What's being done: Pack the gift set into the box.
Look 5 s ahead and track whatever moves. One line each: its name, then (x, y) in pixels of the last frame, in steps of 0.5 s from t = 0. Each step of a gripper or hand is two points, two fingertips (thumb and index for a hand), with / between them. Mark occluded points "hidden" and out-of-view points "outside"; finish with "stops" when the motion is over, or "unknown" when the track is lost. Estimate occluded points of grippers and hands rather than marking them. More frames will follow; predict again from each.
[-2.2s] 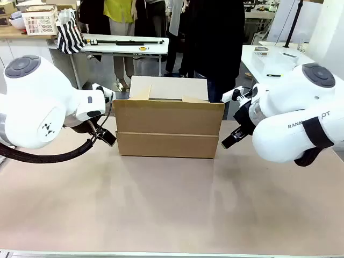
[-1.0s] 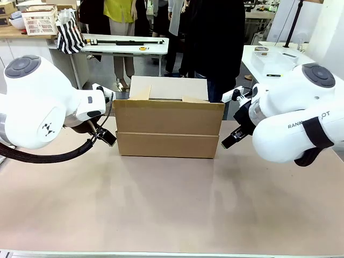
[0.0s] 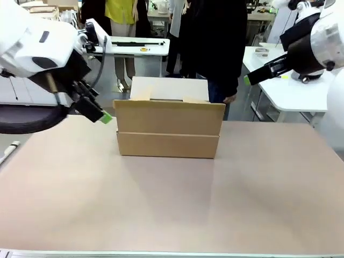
hand on the left: (227, 102)/(223, 102) (225, 101)/(222, 101) (224, 100)/(220, 101) (222, 99)/(218, 100) (221, 97)/(217, 98) (219, 95)/(216, 96) (218, 93)/(214, 94) (218, 93)/(214, 93) (219, 96)/(216, 96) (221, 98)/(217, 99) (221, 98)/(217, 99)
robot's left gripper: (108, 122)/(96, 98) (112, 135)/(102, 112) (136, 61)/(121, 48) (82, 58)/(80, 61) (40, 46)/(43, 53) (42, 45)/(45, 54) (79, 47)/(67, 54) (140, 76)/(118, 73) (140, 76)/(118, 73) (141, 80)/(118, 75) (144, 84)/(121, 79)
robot's right gripper: (273, 70)/(246, 81) (267, 90)/(242, 101) (200, 69)/(178, 63) (217, 48)/(214, 8) (244, 67)/(244, 31) (244, 67)/(244, 31) (244, 67)/(244, 31) (260, 81)/(262, 48) (245, 69)/(245, 32) stops

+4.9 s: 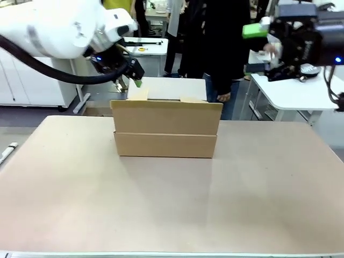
brown cardboard box: (168, 121) (168, 121) (168, 121) (168, 121) (168, 121) (163, 122) (157, 123) stops
hand on the right: (268, 55)/(277, 55) outside outside outside (264, 50)/(270, 52) outside outside outside outside outside (305, 75)/(311, 76)
robot's left gripper: (142, 85)/(120, 80) (146, 86)/(123, 82) (158, 101)/(137, 96) (166, 113)/(145, 106) (160, 121)/(139, 112) (149, 116)/(129, 105) (139, 118)/(119, 103) (136, 110)/(116, 94) (130, 100)/(110, 83) (117, 90)/(96, 73) (105, 86)/(81, 70)

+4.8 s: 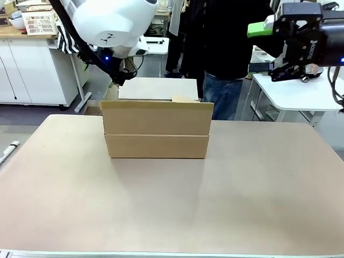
white plastic gift basket: (267, 57) (267, 57) (267, 57) (269, 59) (274, 62) (278, 65) (276, 65) (276, 65) (276, 65) (275, 65) hidden
gray zippered pouch: (305, 71) (307, 71) hidden hidden hidden (278, 58) (277, 58) (276, 59) (276, 59) (276, 59) hidden
hand on the left: outside outside outside outside outside outside (228, 102)/(223, 108) (225, 104)/(220, 108) (228, 100)/(224, 103) (269, 71)/(266, 74) (273, 67)/(270, 70)
hand on the right: (307, 73)/(314, 74) (302, 78)/(307, 80) outside outside outside outside outside outside outside outside outside
robot's left gripper: (110, 86)/(87, 69) (97, 92)/(71, 80) (94, 105)/(69, 99) (93, 109)/(68, 108) stops
robot's right gripper: (247, 69)/(247, 33) (247, 69)/(247, 33) (247, 69)/(247, 33) (247, 69)/(247, 33) (247, 69)/(247, 33) (220, 75)/(205, 47) (193, 80)/(170, 64) (193, 80)/(170, 64) (191, 80)/(166, 70) (201, 75)/(175, 71) (196, 93)/(171, 97)

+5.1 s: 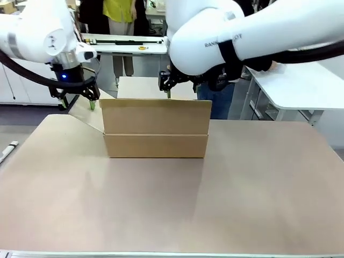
brown cardboard box: (154, 121) (154, 121) (154, 121) (154, 121) (157, 121) (159, 120) stops
white plastic gift basket: hidden hidden hidden hidden hidden hidden hidden (156, 61) (158, 65) (160, 67) (161, 68)
gray zippered pouch: hidden hidden hidden hidden hidden hidden hidden (156, 57) (158, 61) (160, 63) (161, 64)
hand on the left: (272, 67)/(269, 70) outside outside outside outside outside outside (127, 55)/(124, 61) (128, 57)/(125, 63) (129, 59)/(126, 65) (130, 59)/(127, 66)
robot's right gripper: (195, 93)/(170, 97) (198, 98)/(174, 104) (193, 102)/(171, 109) (191, 109)/(169, 117) (198, 106)/(177, 115) (210, 91)/(188, 101) (220, 89)/(198, 99) (230, 83)/(207, 93) (235, 86)/(212, 95) (250, 99)/(226, 104) (247, 105)/(223, 109)

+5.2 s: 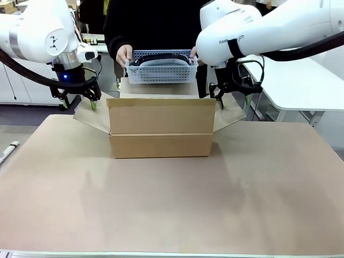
white plastic gift basket: (161, 68) (161, 81) (160, 109) hidden hidden hidden hidden hidden hidden hidden hidden
gray zippered pouch: (161, 64) (161, 77) hidden hidden hidden hidden hidden hidden hidden hidden hidden
hand on the left: (130, 60)/(127, 67) (127, 73)/(123, 78) (125, 99)/(119, 101) outside (146, 55)/(152, 61) outside outside outside outside outside outside
hand on the right: (191, 57)/(196, 64) (194, 70)/(200, 74) (194, 100)/(202, 102) (190, 101)/(196, 105) (199, 75)/(200, 80) outside outside outside outside outside outside
robot's left gripper: (94, 108)/(69, 106) (94, 108)/(69, 106) (94, 108)/(69, 106) (94, 108)/(69, 106) (94, 108)/(69, 106) (94, 108)/(69, 106) (94, 108)/(69, 106) (94, 107)/(69, 105) (71, 51)/(49, 62) (16, 59)/(23, 86) (19, 57)/(25, 84)
robot's right gripper: (247, 104)/(224, 108) (247, 104)/(224, 108) (247, 104)/(224, 108) (247, 104)/(224, 108) (247, 104)/(224, 108) (247, 104)/(224, 108) (247, 104)/(224, 108) (248, 101)/(224, 105) (286, 66)/(254, 58) (317, 123)/(307, 95) (311, 118)/(300, 90)

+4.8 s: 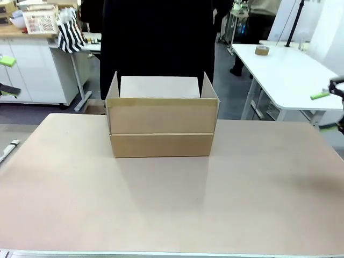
brown cardboard box: (161, 120) (161, 120) (161, 120) (161, 120) (161, 121) (161, 121) (161, 123) (161, 127) (161, 128) stops
hand on the left: outside outside (151, 87)/(147, 93) (144, 104)/(142, 112) (136, 102)/(134, 108) (128, 99)/(125, 105) (127, 99)/(118, 106) (129, 100)/(111, 109) (136, 105)/(121, 116) (144, 112)/(134, 123) (153, 118)/(147, 130)
hand on the right: outside outside (212, 86)/(216, 93) (206, 79)/(210, 88) (202, 88)/(206, 95) (198, 96)/(201, 103) (195, 100)/(199, 106) (193, 99)/(199, 105) (192, 100)/(198, 103) (190, 101)/(196, 101) (189, 102)/(195, 99)
robot's left gripper: (14, 65)/(20, 92) (18, 57)/(24, 84) stops
robot's right gripper: (317, 128)/(308, 99) (313, 118)/(301, 89) stops

